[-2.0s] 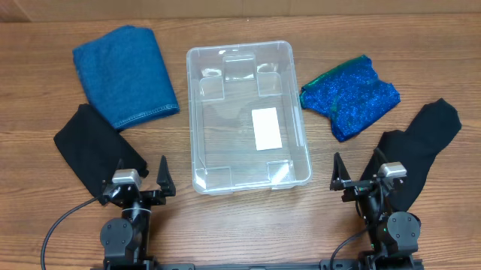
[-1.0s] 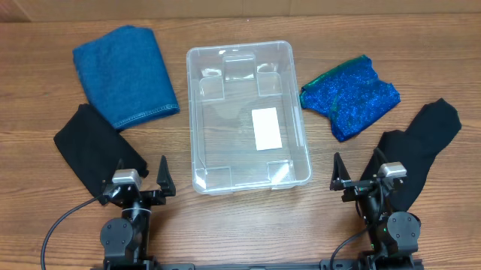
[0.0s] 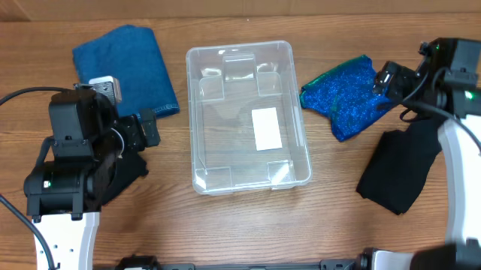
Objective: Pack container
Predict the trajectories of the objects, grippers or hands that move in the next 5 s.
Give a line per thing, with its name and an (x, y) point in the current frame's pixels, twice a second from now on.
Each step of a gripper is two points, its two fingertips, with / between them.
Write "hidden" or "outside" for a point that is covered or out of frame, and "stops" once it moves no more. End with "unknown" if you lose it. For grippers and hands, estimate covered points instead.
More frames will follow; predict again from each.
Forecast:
blue-green sequin cloth: (350, 97) (331, 75) (306, 46) (247, 81) (237, 100) stops
folded black cloth: (395, 171) (395, 171) (395, 171) (395, 171) (395, 171) (384, 144) (359, 86) (281, 66) (264, 86) (261, 90) (261, 90)
robot's right gripper: (376, 81)/(414, 94) (353, 102)/(377, 121) (357, 49)/(359, 50) (243, 87)/(244, 85) (426, 42)/(473, 67) (400, 164)/(421, 193) (382, 146)/(383, 147) (253, 68)/(254, 68) (278, 46)/(317, 52) (443, 125)/(465, 156) (425, 139)/(428, 143)

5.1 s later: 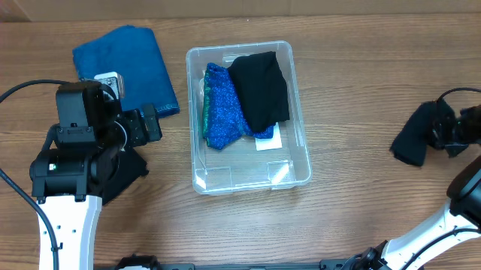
clear plastic bin: (247, 117) (247, 117) (249, 117) (258, 117) (258, 117) (258, 117) (258, 117) (257, 118) (252, 119) (247, 120) (244, 120)
narrow black cloth: (422, 133) (344, 84) (245, 160) (262, 140) (262, 140) (262, 140) hidden hidden hidden hidden hidden
folded black cloth: (99, 153) (99, 153) (99, 153) (99, 153) (99, 153) (128, 152) (202, 151) (256, 154) (250, 155) (245, 154) (243, 154)
robot's left gripper: (111, 121)/(155, 112) (112, 121)/(155, 112) (112, 122)/(155, 112) (112, 123)/(155, 113) (50, 176)/(74, 142) (93, 172)/(102, 158) (176, 104)/(178, 104) (244, 160)/(245, 162) (209, 74)/(245, 99) (180, 91)/(193, 92) (243, 145)/(244, 145)
robot's right gripper: (423, 137)/(424, 138) (307, 87)/(308, 86) (253, 159)/(253, 158) (268, 85)/(304, 59) (377, 70)/(420, 79) (376, 71)/(419, 79) (377, 70)/(419, 80) (377, 70)/(419, 80) (373, 107)/(392, 112) (314, 153)/(336, 155) (354, 147)/(375, 156)

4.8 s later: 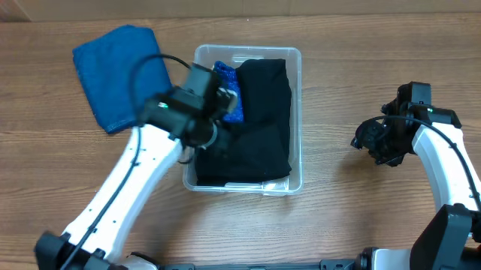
folded blue jeans: (125, 77) (125, 77) (125, 77) (128, 78) (138, 80) (190, 58) (250, 85) (237, 92) (228, 95) (252, 108) (247, 113)
robot's left gripper: (225, 142)/(225, 142) (236, 131)/(244, 131) (44, 86)/(72, 58) (86, 87)/(104, 68) (108, 86)/(109, 85) (105, 15)/(107, 14) (268, 71)/(270, 71) (183, 79)/(191, 79) (254, 48)/(259, 49) (269, 84)/(273, 84) (198, 33)/(221, 36)

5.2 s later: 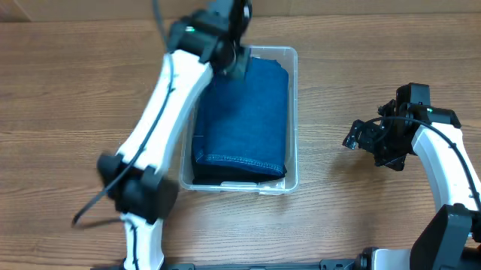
robot's left gripper: (232, 56)/(233, 56) (190, 62)/(225, 62) (73, 69)/(116, 49) (80, 125)/(131, 111) (110, 200)/(153, 189) (110, 200)/(153, 189) (110, 200)/(153, 189) (110, 200)/(153, 189) (110, 201)/(154, 191) (130, 152)/(172, 155) (131, 157)/(173, 161)
robot's right gripper: (346, 146)/(379, 159) (345, 142)/(379, 154) (330, 69)/(369, 66) (352, 133)/(396, 133) (351, 155)/(395, 155) (353, 156)/(397, 153) (343, 152)/(383, 150) stops

